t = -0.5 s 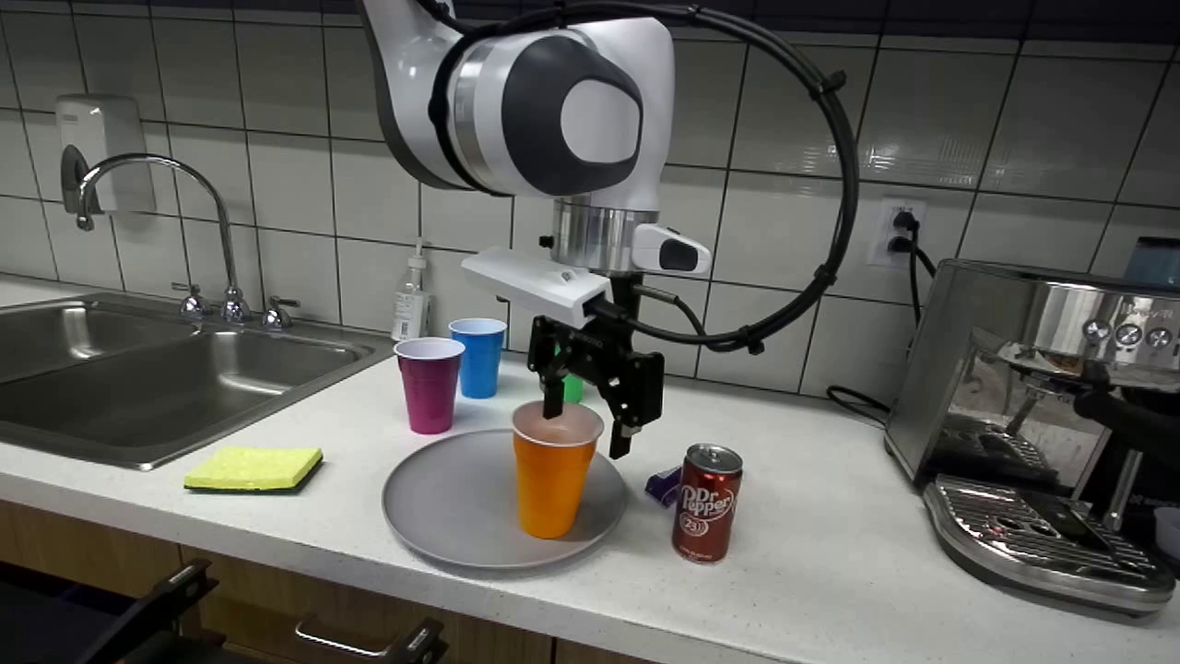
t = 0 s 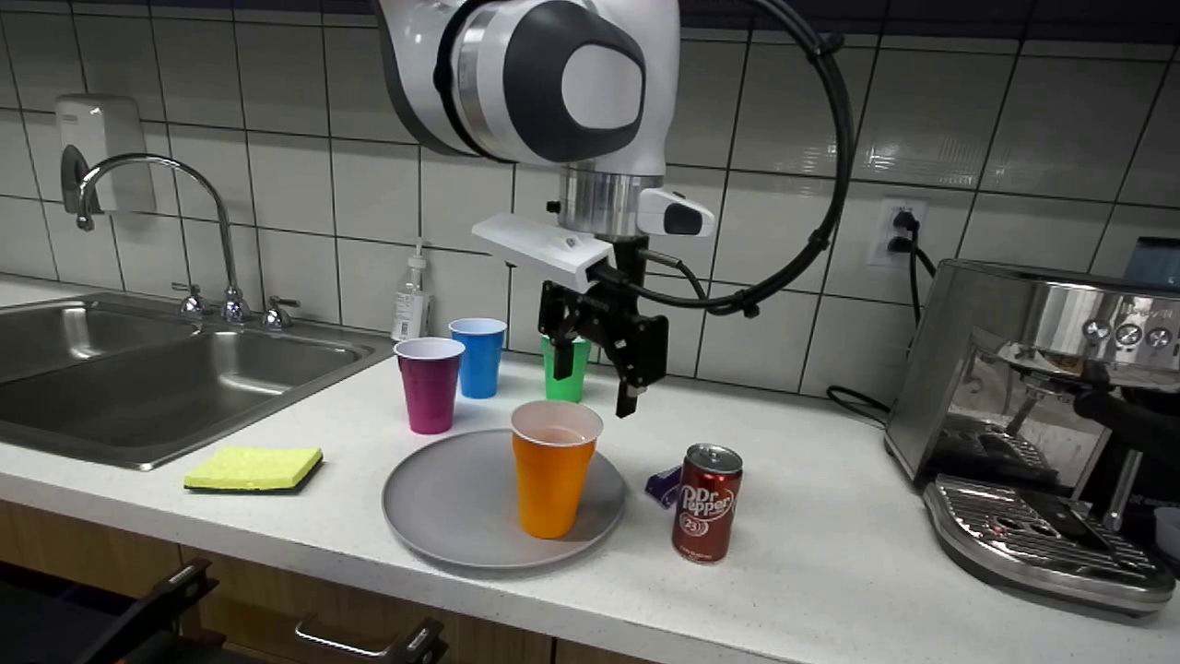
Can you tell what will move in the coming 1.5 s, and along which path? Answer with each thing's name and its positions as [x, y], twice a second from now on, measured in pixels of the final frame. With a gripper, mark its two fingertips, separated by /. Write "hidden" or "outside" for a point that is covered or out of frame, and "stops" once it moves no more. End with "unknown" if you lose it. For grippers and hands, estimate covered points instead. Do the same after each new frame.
gripper: [625, 415]/[562, 382] [621, 377]/[566, 347] [625, 375]/[576, 347] [621, 373]/[578, 347]

